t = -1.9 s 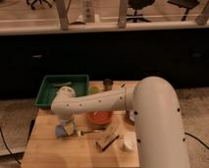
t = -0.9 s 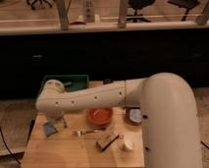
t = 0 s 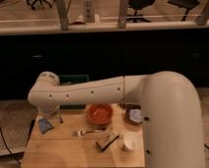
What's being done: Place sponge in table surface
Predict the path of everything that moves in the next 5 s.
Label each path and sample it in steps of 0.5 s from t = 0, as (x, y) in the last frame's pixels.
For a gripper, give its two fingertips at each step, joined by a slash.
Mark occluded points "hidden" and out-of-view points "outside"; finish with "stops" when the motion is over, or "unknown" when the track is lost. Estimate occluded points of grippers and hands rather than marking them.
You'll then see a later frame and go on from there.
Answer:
blue sponge: (50, 123) (47, 121) (48, 123) (50, 126) (51, 130) (52, 132) stops
robot's right gripper: (50, 121)/(49, 120) (47, 120)/(46, 119) (47, 120)/(45, 119) (48, 124)/(47, 123) (51, 129)/(50, 128) (52, 132)/(50, 130) (57, 137)/(48, 128) (61, 140)/(46, 125) (61, 140)/(47, 124) (62, 138)/(48, 122) (64, 136)/(50, 120)

